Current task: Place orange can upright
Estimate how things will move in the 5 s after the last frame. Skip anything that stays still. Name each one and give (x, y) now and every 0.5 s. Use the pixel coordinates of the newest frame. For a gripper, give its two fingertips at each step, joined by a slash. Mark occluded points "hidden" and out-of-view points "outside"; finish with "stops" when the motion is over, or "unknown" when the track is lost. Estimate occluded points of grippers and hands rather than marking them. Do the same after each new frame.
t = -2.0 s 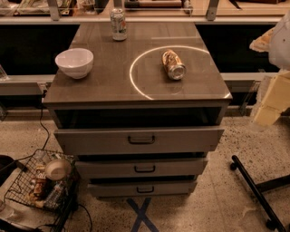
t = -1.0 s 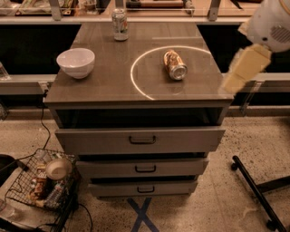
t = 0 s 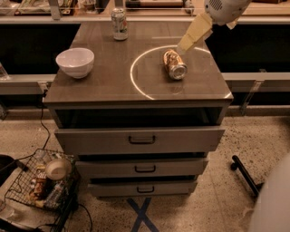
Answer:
orange can: (174, 65) (174, 65) (174, 65) (174, 65) (174, 65) (174, 65) (174, 65) (175, 63) (176, 62) (178, 56) (179, 51)
robot gripper: (180, 52)/(231, 28) (178, 51)/(233, 34) (175, 50)/(232, 36) (165, 47)/(219, 37) (161, 50)/(211, 41) (159, 56)/(205, 47) (157, 63)/(199, 52) (161, 65)/(192, 56) (165, 67)/(185, 59) (166, 61)/(186, 54) (167, 55)/(188, 48)

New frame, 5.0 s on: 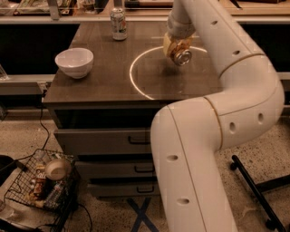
orange can: (179, 51) (195, 25) (209, 14) (222, 23) (221, 35) (213, 38) (195, 33) (190, 33) (191, 35) (194, 39) (196, 46)
robot gripper: (167, 55)/(188, 48) (182, 27)/(202, 21) (193, 14)/(213, 9) (208, 23)/(221, 18) (208, 35)/(218, 29) (201, 38)/(212, 31) (184, 35)/(201, 27) (179, 36)/(197, 27) (179, 39)/(197, 30) (182, 42)/(201, 33) (184, 49)/(203, 40)

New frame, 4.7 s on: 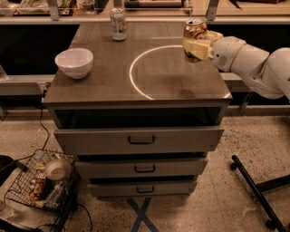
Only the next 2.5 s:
orange can: (195, 40) (196, 49) (197, 58) (198, 65) (199, 68) (199, 68)
robot gripper: (184, 43)/(202, 34) (185, 51)/(203, 43) (186, 59)/(204, 51) (187, 66)/(206, 58) (187, 70)/(207, 63) (186, 70)/(206, 63)

